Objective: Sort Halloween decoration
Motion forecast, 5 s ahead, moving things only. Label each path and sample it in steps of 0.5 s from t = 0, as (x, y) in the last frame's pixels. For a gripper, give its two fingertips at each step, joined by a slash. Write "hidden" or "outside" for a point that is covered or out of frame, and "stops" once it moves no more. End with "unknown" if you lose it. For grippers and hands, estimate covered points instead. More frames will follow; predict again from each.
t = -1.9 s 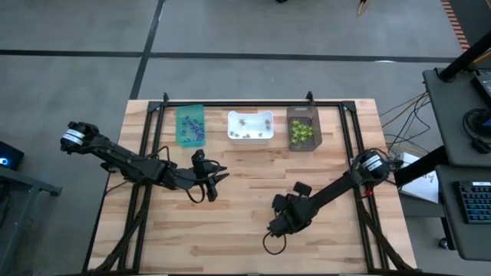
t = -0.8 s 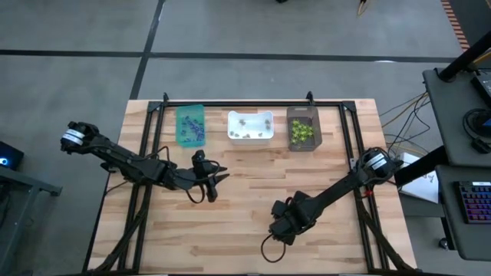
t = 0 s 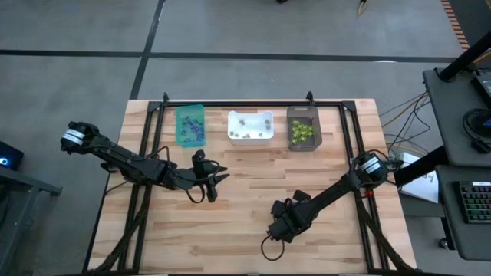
small green plastic spider: hidden hidden hidden (253, 227) (245, 228) (242, 223) (242, 223) (241, 223) hidden hidden (234, 216)
small green plastic spider: hidden hidden hidden (255, 227) (248, 228) (245, 223) (245, 223) (245, 222) hidden hidden hidden
robot's left gripper: (227, 169)/(229, 174) (227, 169)/(229, 174) (228, 170)/(229, 174) (232, 201)/(231, 207) (238, 218)/(236, 226) (241, 217)/(238, 228) (241, 221)/(239, 225) (240, 223)/(240, 223) (238, 218)/(238, 218) (232, 210)/(232, 210) (233, 207)/(232, 212)
robot's right gripper: (290, 217)/(291, 214) (293, 214)/(293, 214) (279, 219)/(279, 219) (254, 227)/(254, 227) (246, 229)/(246, 228) (244, 224)/(244, 224) (243, 224)/(243, 223) (244, 223)/(244, 222) (250, 219)/(250, 218) (252, 213)/(252, 213) (254, 208)/(254, 208)

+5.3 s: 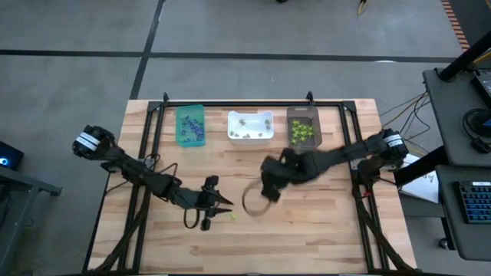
robot's left gripper: (233, 205)/(232, 210) (232, 203)/(231, 209) (232, 203)/(231, 209) (232, 203)/(231, 208) (232, 203)/(231, 208) (232, 203)/(231, 208) (232, 203)/(231, 208) (230, 206)/(229, 211) (232, 216)/(232, 218) stops
robot's right gripper: (269, 176)/(269, 175) (299, 130)/(299, 130) (306, 124)/(306, 124) (311, 130)/(311, 130) (309, 132)/(311, 130) (307, 129)/(310, 127) (295, 139)/(298, 136) (274, 192)/(274, 189) (263, 207)/(264, 204) (248, 216)/(250, 210) (241, 218)/(245, 210)

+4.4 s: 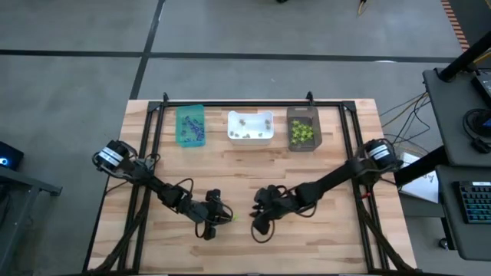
robot's left gripper: (231, 218)/(230, 220) (231, 216)/(231, 218) (231, 216)/(231, 218) (231, 216)/(231, 218) (231, 216)/(231, 218) (231, 216)/(231, 218) (230, 220)/(229, 221) (227, 218)/(226, 220) (228, 216)/(227, 218) (229, 210)/(229, 212) (236, 201)/(236, 203)
robot's right gripper: (250, 214)/(253, 209) (242, 218)/(245, 211) (238, 218)/(242, 211) (237, 219)/(239, 212) (235, 220)/(237, 214) (237, 218)/(237, 216) (236, 216)/(236, 215) (247, 200)/(247, 199) (261, 188)/(261, 187) (282, 181)/(282, 181) (286, 186)/(286, 186)

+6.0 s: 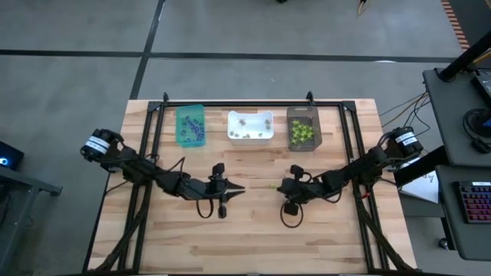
robot's left gripper: (245, 189)/(245, 191) (256, 188)/(256, 190) (269, 190)/(269, 192) (267, 198)/(267, 199) (268, 183)/(268, 185) stops

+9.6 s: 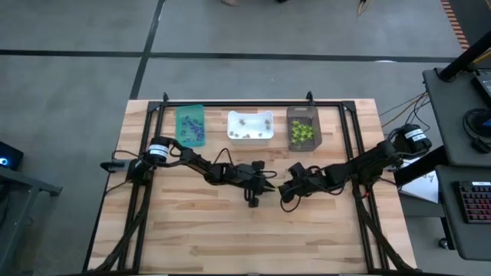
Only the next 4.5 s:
robot's left gripper: (274, 187)/(274, 189) (275, 185)/(275, 187) (274, 189)/(274, 190) (275, 182)/(274, 184) (274, 182)/(274, 184) (277, 186)/(277, 188) (278, 184)/(278, 186) (279, 183)/(279, 184) (274, 184)/(274, 185) (269, 178)/(269, 180)

